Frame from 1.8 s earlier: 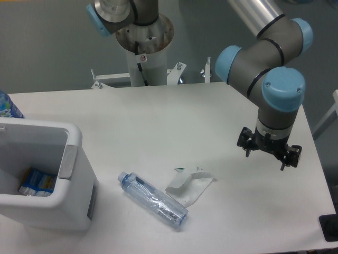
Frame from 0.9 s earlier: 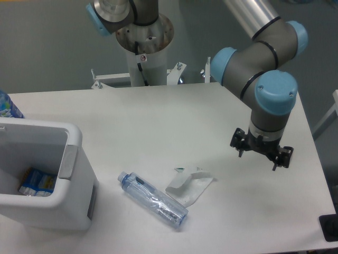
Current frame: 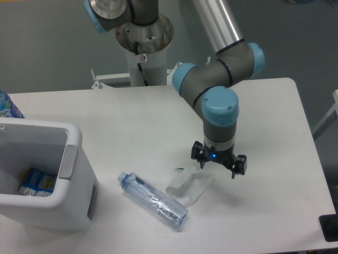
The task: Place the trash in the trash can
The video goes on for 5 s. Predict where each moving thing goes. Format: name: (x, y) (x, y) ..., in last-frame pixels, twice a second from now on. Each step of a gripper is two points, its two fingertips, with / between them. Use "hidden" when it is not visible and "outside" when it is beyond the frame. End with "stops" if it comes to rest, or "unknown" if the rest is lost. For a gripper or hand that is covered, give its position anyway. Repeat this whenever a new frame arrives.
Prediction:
white plastic wrapper: (190, 185) (190, 185) (190, 185) (190, 185) (191, 185) (195, 186) (197, 191) (197, 200) (181, 207) (153, 212) (108, 198)
gripper: (231, 176)/(203, 166) (215, 181)/(188, 171) (195, 178)/(170, 166) (197, 181)/(172, 169) (191, 181)/(180, 177) (186, 181)/(186, 181) (192, 179)/(192, 179) (189, 191)/(189, 191) (181, 200)/(181, 200) (149, 202)/(149, 202) (101, 187)/(101, 187)

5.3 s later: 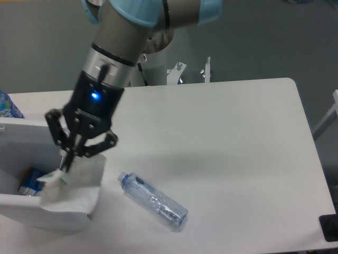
white plastic wrapper: (74, 185) (53, 181) (45, 182) (47, 178) stops
gripper: (63, 168)/(63, 168) (37, 162)/(32, 160) (55, 168)/(16, 148) (97, 181)/(52, 162) (171, 200)/(130, 196) (204, 204)/(169, 209) (211, 209)/(181, 218) (202, 212)/(174, 224) (196, 208)/(171, 221) (188, 206)/(163, 221) (188, 204)/(165, 217)

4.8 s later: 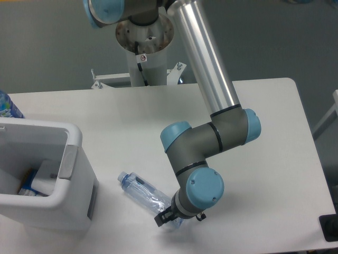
clear plastic bottle: (154, 200) (158, 189) (159, 188) (162, 191) (166, 198) (171, 203) (170, 204) (152, 194) (120, 182) (67, 180) (37, 178)
gripper: (188, 205)/(164, 219) (186, 206)/(167, 217) (184, 207)/(169, 216) (184, 207)/(170, 216) (193, 217)/(177, 226) (204, 222)/(187, 230) (207, 222)/(186, 229) (187, 210)/(162, 211) (159, 198)/(129, 191) (87, 196)/(53, 184) (37, 198)/(3, 183)

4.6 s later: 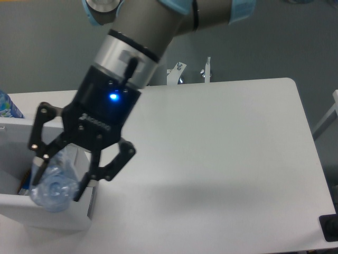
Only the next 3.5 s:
clear plastic bottle: (54, 180) (32, 178) (10, 176) (27, 182) (47, 188) stops
gripper: (73, 197)/(39, 184) (25, 198)/outside (16, 200)/outside (26, 201)/outside (63, 204)/(19, 180) (167, 201)/(124, 187) (225, 197)/(190, 188) (243, 191)/(208, 184)

